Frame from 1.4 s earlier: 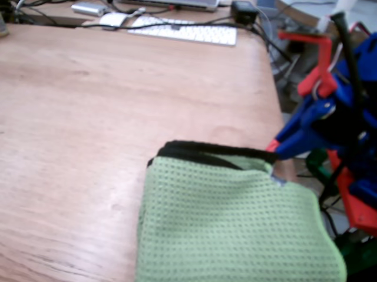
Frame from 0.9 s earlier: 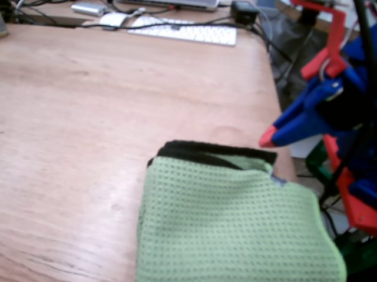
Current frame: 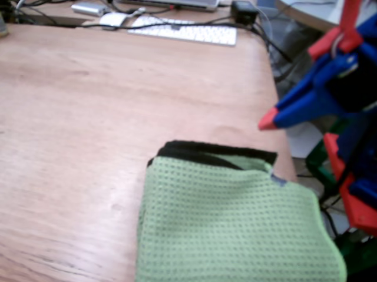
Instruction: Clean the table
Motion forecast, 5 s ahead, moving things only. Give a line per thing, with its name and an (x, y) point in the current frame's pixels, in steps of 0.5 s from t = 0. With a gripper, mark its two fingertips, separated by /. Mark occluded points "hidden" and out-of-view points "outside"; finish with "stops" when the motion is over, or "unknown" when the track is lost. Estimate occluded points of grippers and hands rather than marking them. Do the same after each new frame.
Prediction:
green cloth: (234, 220) (234, 221) (234, 221) (226, 205) (187, 138) (154, 125) (122, 111) (122, 97) (144, 84) (166, 70) (134, 100)
blue gripper with red tips: (260, 129)/(259, 125) (245, 163)/(242, 153) (229, 197)/(226, 182) (211, 208)/(208, 190) (182, 138)/(182, 129) (162, 124)/(160, 113) (141, 110)/(138, 98) (141, 97)/(139, 85) (155, 83)/(154, 75) (169, 70)/(169, 64) (126, 98)/(126, 91)

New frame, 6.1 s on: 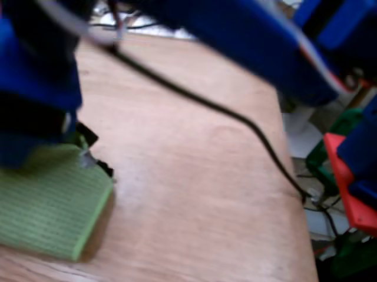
green cloth: (32, 191) (93, 125) (154, 59) (208, 39) (249, 51) (248, 144) (246, 221) (247, 234) (247, 236) (247, 230) (247, 230)
blue gripper with red tips: (0, 185)/(0, 170) (77, 123)/(78, 113) (155, 61)/(156, 56) (211, 33)/(211, 29) (249, 38)/(248, 33) (237, 135)/(236, 128) (230, 219)/(226, 208) (236, 250)/(228, 228) (230, 222)/(209, 180) (228, 166)/(195, 111) (266, 150)/(259, 136)

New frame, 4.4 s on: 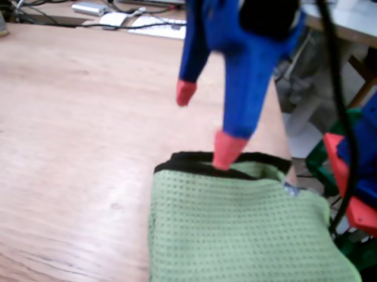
white computer mouse: (113, 21) (113, 21) (113, 21) (113, 21) (113, 21) (113, 21) (113, 21) (113, 21) (113, 21) (113, 21) (99, 19)
blue gripper with red tips: (220, 169)/(182, 106) (258, 154)/(246, 131) (268, 143)/(266, 138) (259, 137)/(257, 132) stops

